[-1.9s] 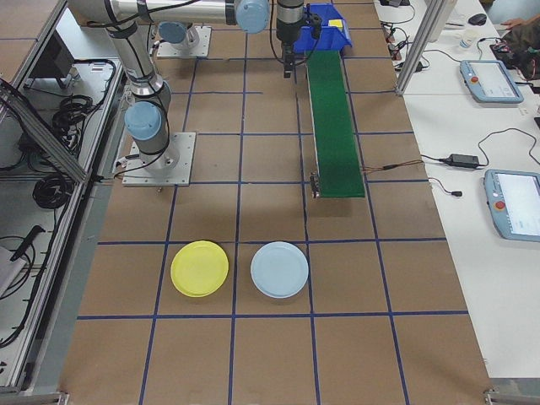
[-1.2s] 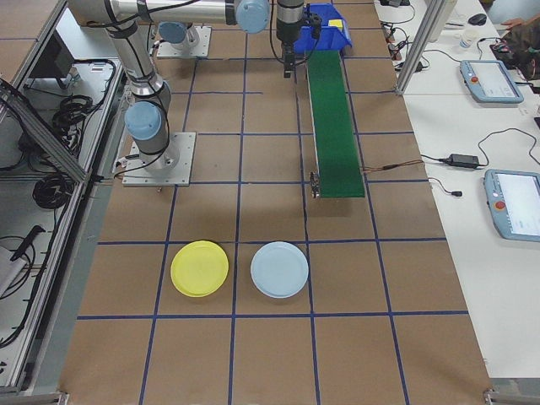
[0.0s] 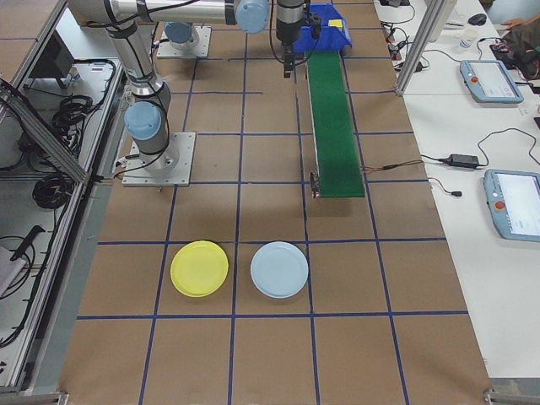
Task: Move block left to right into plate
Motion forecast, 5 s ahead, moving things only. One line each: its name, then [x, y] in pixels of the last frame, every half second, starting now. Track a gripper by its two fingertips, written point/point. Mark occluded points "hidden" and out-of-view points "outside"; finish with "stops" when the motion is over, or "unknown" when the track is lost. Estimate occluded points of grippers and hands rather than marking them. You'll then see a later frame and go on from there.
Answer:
purple block: hidden hidden hidden hidden hidden hidden hidden [322, 25] [324, 43] [322, 49] [323, 54]
right gripper: outside [302, 22]/[310, 22] [304, 24]/[312, 24] [306, 26]/[315, 26] [307, 27]/[316, 27] [311, 24]/[317, 22] [318, 19]/[319, 15] [323, 26]/[323, 19] [325, 45]/[325, 37] [322, 52]/[324, 43] [324, 39]/[326, 30]

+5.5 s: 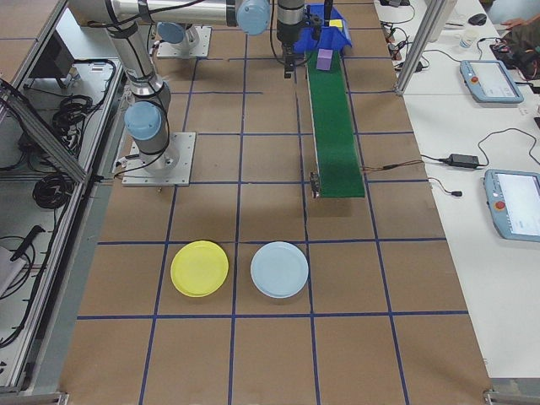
purple block: [324, 59] [325, 65] [327, 71] [327, 76] [328, 80] [329, 88] [330, 93] [331, 97] [332, 101] [328, 129] [323, 164]
yellow block: [335, 26] [335, 26] [335, 26] hidden hidden [335, 26] [335, 26] [332, 27] [330, 27] [328, 35] [327, 46]
left gripper: [288, 78]/[289, 71] [304, 86]/[304, 78] [320, 93]/[320, 84] [329, 93]/[329, 85] [336, 94]/[337, 86] [331, 97]/[332, 88] [329, 101]/[332, 91] [330, 104]/[332, 94] [331, 107]/[333, 98] [328, 134]/[329, 124] [325, 169]/[324, 158]
right gripper: [327, 24]/[327, 17] outside outside outside [324, 10]/[333, 10] [327, 25]/[344, 25] [327, 26]/[343, 26] [324, 24]/[341, 24] [321, 22]/[339, 22] [318, 25]/[337, 25] [314, 30]/[336, 30]

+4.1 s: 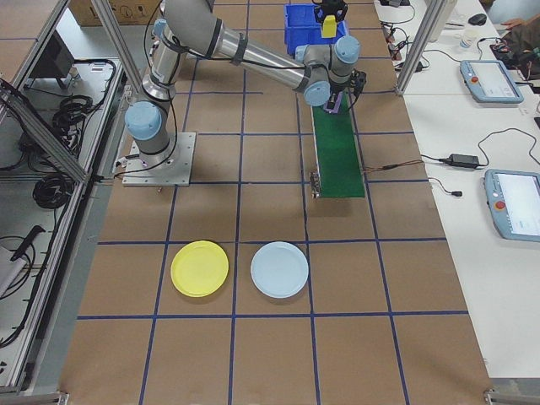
purple block: [332, 102] [327, 137] [322, 173] [311, 208] [281, 245] [270, 261] [271, 263] stops
yellow block: [329, 27] [328, 38] [327, 49] [327, 58] [327, 62] [328, 67] [329, 72] [330, 77] [330, 82] [331, 87] [331, 92]
left gripper: [331, 108]/[333, 99] [327, 143]/[328, 132] [324, 177]/[322, 166] [314, 213]/[311, 201] [285, 251]/[282, 240] [279, 249]/[277, 238] [290, 220]/[289, 209] [300, 191]/[301, 180] [304, 162]/[307, 151] [308, 132]/[311, 122] [313, 114]/[316, 105]
right gripper: [321, 22]/[338, 22] [317, 26]/[337, 26] [313, 31]/[335, 31] [304, 30]/[328, 29] [283, 16]/[303, 13] outside outside outside outside outside outside

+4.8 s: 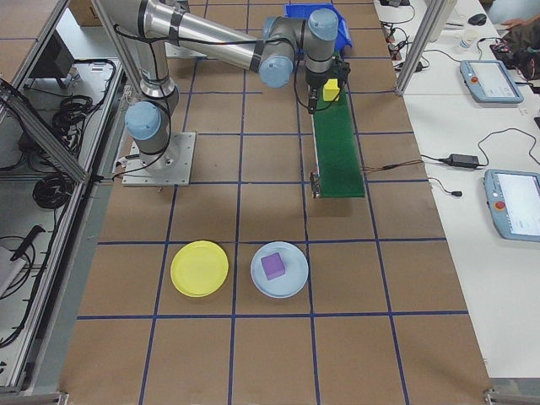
yellow block: [331, 90] [332, 96] [333, 101] [334, 106] [336, 110] [337, 113] [331, 123] [305, 156] [278, 188] [251, 218] [222, 238]
left gripper: [310, 113]/[314, 105] [316, 114]/[320, 105] [322, 116]/[326, 106] [327, 117]/[330, 107] [331, 120]/[333, 109] [335, 122]/[335, 111] [331, 132]/[330, 121] [304, 165]/[304, 154] [277, 199]/[277, 187] [249, 230]/[250, 217] [218, 251]/[222, 239]

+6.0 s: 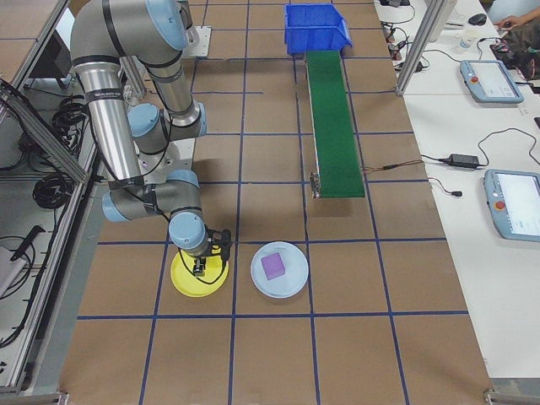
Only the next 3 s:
left gripper: [198, 275]/[202, 258] [226, 257]/[229, 243] [252, 201]/[255, 190] [279, 142]/[282, 132] [293, 102]/[296, 94] [291, 89]/[293, 81] [289, 75]/[290, 67]

